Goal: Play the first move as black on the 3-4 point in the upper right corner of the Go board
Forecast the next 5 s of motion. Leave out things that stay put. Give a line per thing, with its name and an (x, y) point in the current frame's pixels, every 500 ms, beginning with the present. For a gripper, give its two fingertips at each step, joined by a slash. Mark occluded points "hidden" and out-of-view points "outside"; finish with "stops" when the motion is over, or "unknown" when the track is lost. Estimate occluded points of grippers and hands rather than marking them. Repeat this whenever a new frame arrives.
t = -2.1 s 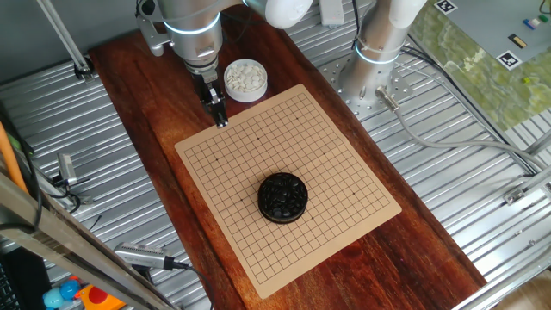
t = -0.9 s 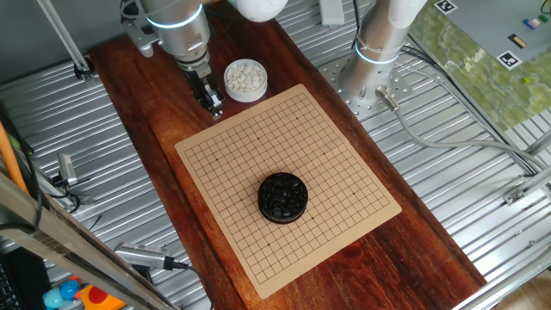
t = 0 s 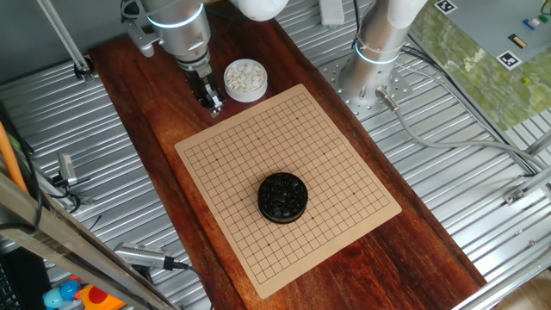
gripper: (214, 114)/(214, 114) (214, 114)/(214, 114) (214, 114)/(214, 114) (211, 111)/(211, 111) (198, 104)/(198, 104) (185, 106)/(185, 106) (180, 115)/(180, 115) (174, 116)/(174, 116) (167, 110)/(167, 110) stops

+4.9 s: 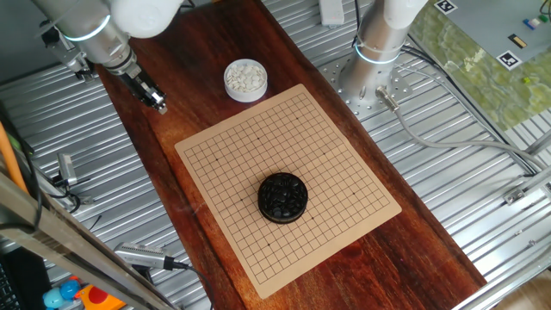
gripper: (164, 111)/(164, 111) (164, 111)/(164, 111) (163, 111)/(163, 111) (164, 111)/(164, 111) (163, 111)/(163, 111) (164, 111)/(164, 111) (163, 111)/(163, 111) (164, 111)/(164, 111) (163, 111)/(163, 111) (169, 111)/(169, 111) (183, 125)/(183, 125)

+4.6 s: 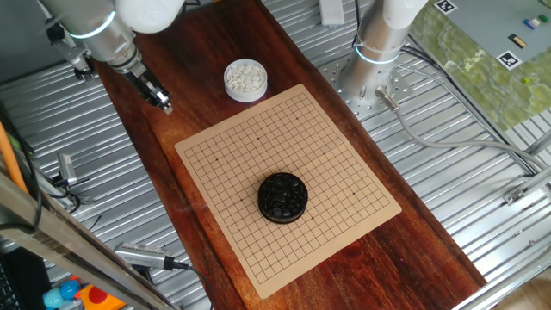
gripper: (172, 113)/(172, 113) (185, 131)/(185, 131) (201, 148)/(201, 148) (216, 159)/(216, 159) (220, 163)/(220, 163) stops

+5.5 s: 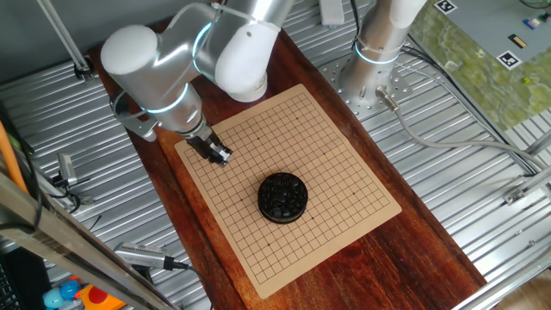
gripper: (223, 164)/(223, 164) (244, 171)/(244, 171) (264, 182)/(264, 182) (278, 193)/(277, 191) (281, 195)/(276, 190) (279, 197)/(275, 192) (278, 193)/(277, 191) (276, 187)/(276, 187) stops

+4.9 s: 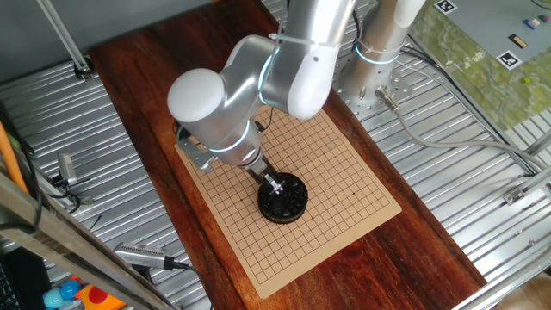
black Go stone: (285, 209) (285, 209) (285, 209) (285, 209) (285, 209) (285, 209) (285, 208) (282, 201) (280, 194) (265, 182) (251, 174)
gripper: (276, 187)/(274, 186) (278, 190)/(273, 185) (278, 194)/(274, 190) (280, 198)/(275, 193) (282, 203)/(278, 198) (283, 204)/(279, 199) (283, 206)/(278, 201) (280, 201)/(279, 200) (277, 193)/(276, 192) (267, 181)/(266, 180) (251, 173)/(250, 173)

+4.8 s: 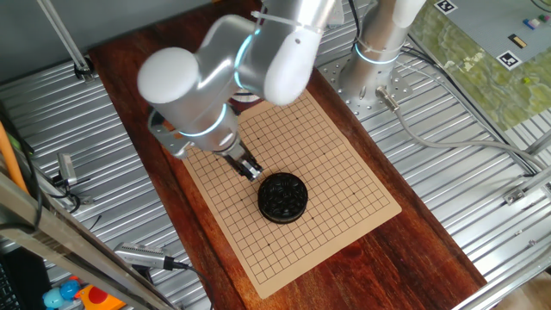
black Go stone: (257, 176) (242, 171) (231, 167) stops
gripper: (254, 174)/(253, 174) (241, 169)/(240, 168) (227, 167)/(226, 166) stops

